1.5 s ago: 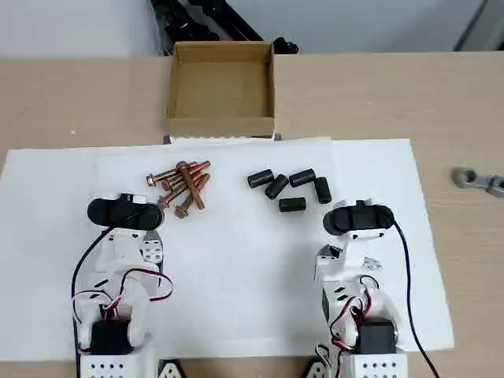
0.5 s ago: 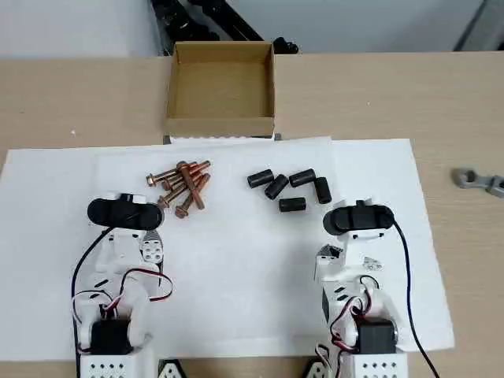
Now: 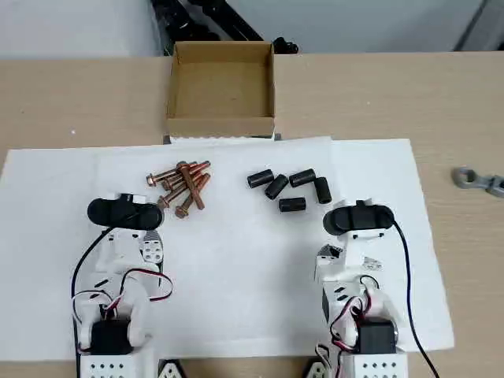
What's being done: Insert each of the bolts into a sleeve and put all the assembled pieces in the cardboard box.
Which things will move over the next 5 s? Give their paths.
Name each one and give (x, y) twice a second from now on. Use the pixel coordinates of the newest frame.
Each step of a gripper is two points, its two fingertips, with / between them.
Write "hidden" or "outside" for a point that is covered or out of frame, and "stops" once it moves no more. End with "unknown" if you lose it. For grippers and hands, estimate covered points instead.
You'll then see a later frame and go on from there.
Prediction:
left gripper: (142, 222)/(149, 223) (142, 222)/(149, 223) (142, 222)/(149, 223) (142, 222)/(149, 223) (142, 222)/(149, 223) (142, 222)/(149, 223) (142, 222)/(149, 223) (150, 225)/(157, 227) (129, 225)/(136, 226) (125, 182)/(133, 182) (142, 168)/(156, 165)
right gripper: (335, 241)/(342, 239) (335, 241)/(342, 239) (335, 241)/(342, 239) (335, 241)/(342, 239) (335, 241)/(342, 239) (335, 241)/(342, 239) (335, 241)/(342, 239) (332, 241)/(339, 239) (328, 247)/(335, 245) (340, 234)/(347, 232) (341, 203)/(349, 202)

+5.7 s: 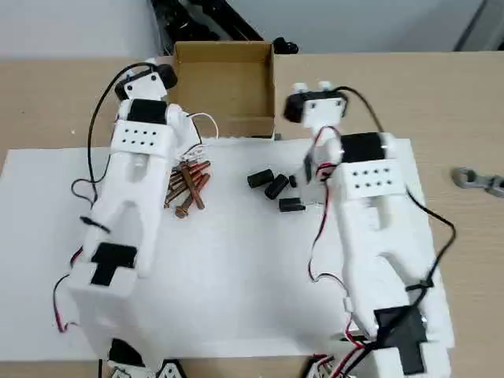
copper bolt: (191, 185) (191, 185) (191, 184) (191, 182) (194, 162) (177, 152) (164, 159) (163, 166) (161, 174) (161, 177) (162, 181)
left gripper: (170, 171)/(192, 161) (174, 177)/(197, 166) (178, 179)/(196, 169) (181, 177)/(193, 170) (186, 154)/(197, 150) (171, 143)/(182, 140) (158, 149)/(170, 147) (156, 156)/(168, 154) (154, 163)/(167, 162) (154, 167)/(166, 165) (155, 170)/(167, 169)
right gripper: (314, 187)/(324, 185) (308, 186)/(317, 184) (307, 186)/(317, 184) (306, 186)/(317, 184) (292, 178)/(304, 180) (267, 174)/(286, 181) (254, 175)/(277, 185) (250, 175)/(273, 186) (246, 176)/(270, 188) (243, 176)/(269, 189) (241, 177)/(271, 187)

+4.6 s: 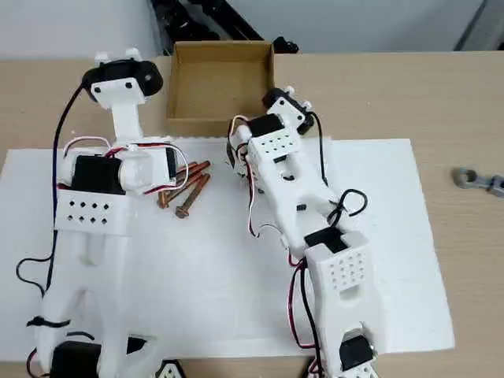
black sleeve: hidden hidden hidden hidden (270, 180) (272, 182) (270, 188) (262, 198) (254, 208) (250, 215) (248, 217)
black sleeve: (292, 205) (292, 205) (294, 203) (295, 201) (296, 200) (299, 204) (302, 212) (304, 220) (306, 227) stops
right gripper: (243, 176)/(269, 189) (240, 178)/(272, 187) (239, 177)/(273, 185) (241, 175)/(275, 183) (245, 174)/(278, 183) (252, 177)/(283, 187) (253, 187)/(283, 194) (244, 198)/(276, 202) (235, 210)/(269, 210) (232, 213)/(265, 212) (232, 214)/(262, 210)

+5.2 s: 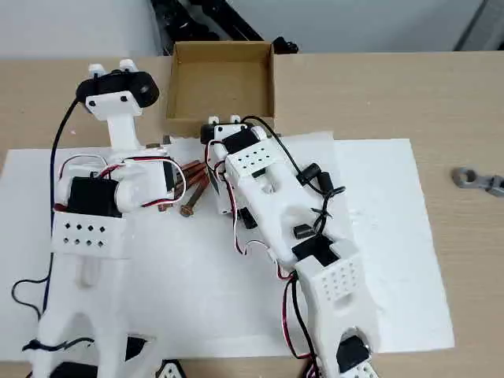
copper bolt: (157, 175) (157, 175) (153, 152) (160, 133) (182, 111) (209, 96) (236, 97) (243, 98) (245, 98) (258, 105) (264, 113)
black sleeve: (248, 217) (250, 218) (243, 212) (252, 187) (265, 189) (256, 174) (253, 170) (258, 168) (263, 165) (266, 165) hidden
left gripper: (149, 162)/(161, 161) (149, 162)/(161, 161) (145, 143)/(158, 142) (151, 126)/(165, 126) (174, 104)/(189, 107) (201, 95)/(219, 98) (229, 97)/(248, 100) (236, 97)/(255, 100) (238, 96)/(258, 99) (251, 103)/(271, 107) (257, 110)/(276, 114)
right gripper: (233, 215)/(261, 210) (239, 217)/(257, 214) (233, 213)/(251, 210) (242, 190)/(260, 186) (252, 189)/(272, 183) (242, 172)/(263, 162) (240, 168)/(261, 155) (245, 166)/(265, 154) (250, 165)/(270, 152) stops

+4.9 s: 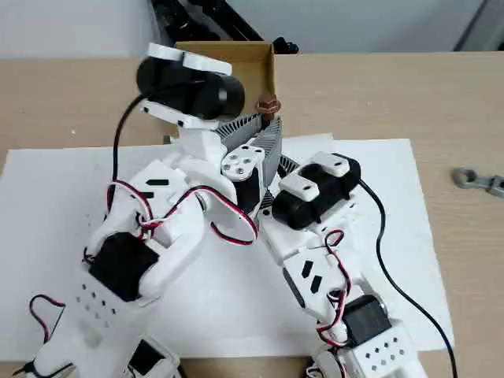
copper bolt: (266, 117) (256, 98) (263, 100) (259, 106) (254, 115) (262, 132) (249, 129) (235, 125) (247, 85) (251, 70) (245, 68)
black sleeve: hidden (265, 165) (262, 166) (257, 169) (259, 169) hidden hidden (232, 138) (247, 95) (251, 77) (243, 75)
left gripper: (260, 114)/(279, 118) (247, 95)/(265, 99) (256, 94)/(273, 99) (251, 101)/(268, 106) (247, 113)/(265, 116) (255, 131)/(272, 135) (233, 130)/(257, 141) (211, 129)/(242, 148) (170, 125)/(202, 133) (122, 149)/(144, 150) (122, 171)/(139, 173)
right gripper: (254, 165)/(274, 153) (253, 165)/(272, 151) (250, 166)/(269, 154) (246, 169)/(265, 156) (247, 169)/(266, 156) (252, 167)/(272, 155) (237, 152)/(257, 142) (222, 136)/(242, 129) (235, 92)/(254, 88) (240, 77)/(259, 75) (235, 79)/(254, 78)

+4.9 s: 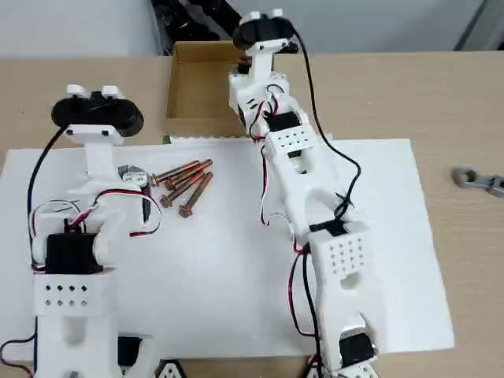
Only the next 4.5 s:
copper bolt: (245, 68) hidden hidden hidden (252, 99) stops
black sleeve: (243, 75) hidden hidden hidden (250, 109) stops
left gripper: (121, 168)/(138, 169) (128, 184)/(146, 187) (113, 200)/(134, 205) (134, 194)/(155, 201) (155, 188)/(176, 198) (172, 193)/(192, 207) (181, 198)/(202, 213) (184, 198)/(206, 214) (186, 200)/(208, 216) (188, 202)/(204, 215)
right gripper: (234, 75)/(252, 73) (239, 96)/(260, 95) (242, 94)/(264, 93) (269, 111)/(290, 110) (297, 128)/(317, 128) (319, 175)/(339, 174) (326, 209)/(346, 209) (326, 214)/(347, 214) stops

